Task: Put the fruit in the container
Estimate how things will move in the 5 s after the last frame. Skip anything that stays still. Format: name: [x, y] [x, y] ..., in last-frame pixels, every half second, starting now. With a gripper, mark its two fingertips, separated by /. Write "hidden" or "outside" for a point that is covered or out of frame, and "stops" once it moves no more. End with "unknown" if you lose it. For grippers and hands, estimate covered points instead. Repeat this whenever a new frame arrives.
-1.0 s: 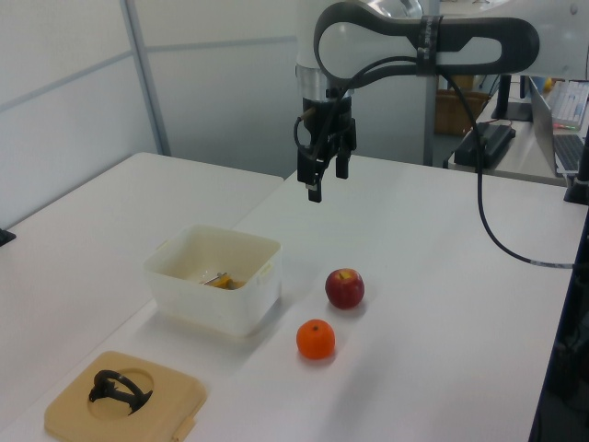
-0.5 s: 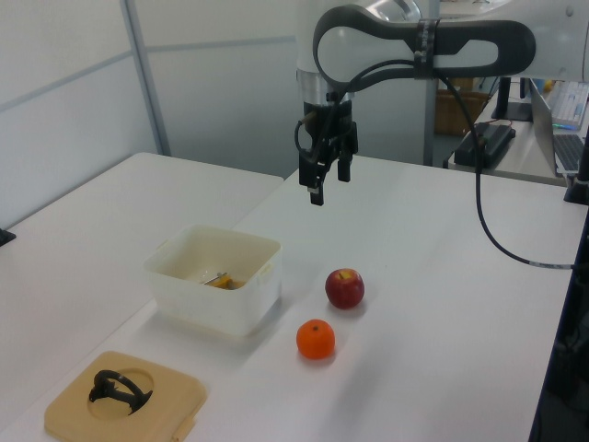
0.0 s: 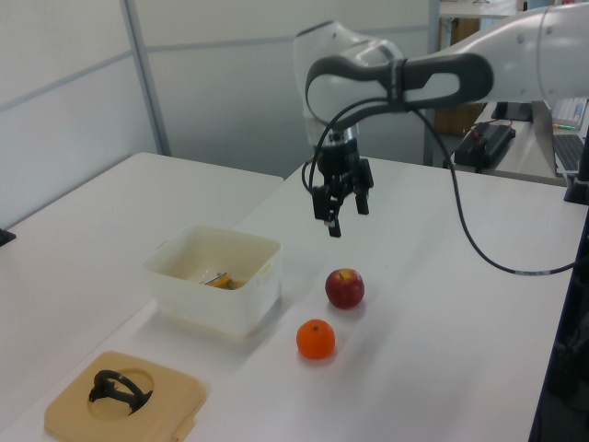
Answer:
red apple: [344, 288] [344, 288] [348, 285] [333, 238] [263, 207] [246, 274] [251, 273] stops
orange: [316, 339] [316, 339] [316, 339] [316, 339] [316, 339] [316, 339] [316, 339] [316, 339] [316, 339] [285, 277] [248, 255]
gripper: [363, 215]/[336, 236] [363, 258]/[337, 280] [364, 275]/[339, 297] [351, 232]/[327, 251] [282, 200]/[259, 218] [267, 214]/[241, 237] [323, 244]/[309, 273] [326, 302]/[317, 333] [324, 328]/[316, 354] [296, 268]/[286, 293] [254, 226]/[232, 247]

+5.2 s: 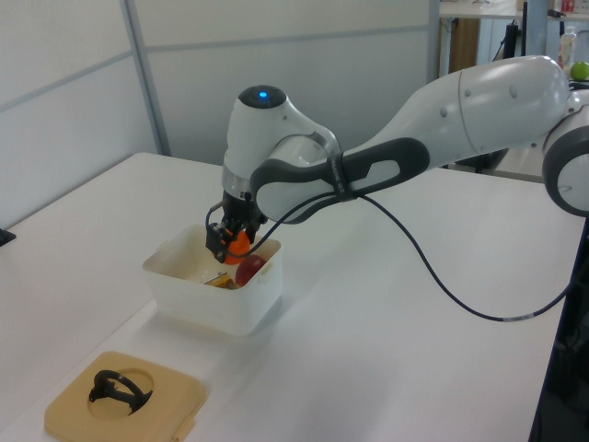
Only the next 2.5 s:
orange: [232, 246] [232, 274] [231, 292] stops
gripper: [247, 241]/[221, 258] [254, 230]/[221, 249] [312, 205]/[284, 231] [349, 184]/[321, 211] [359, 176]/[331, 199] [349, 175]/[323, 198]

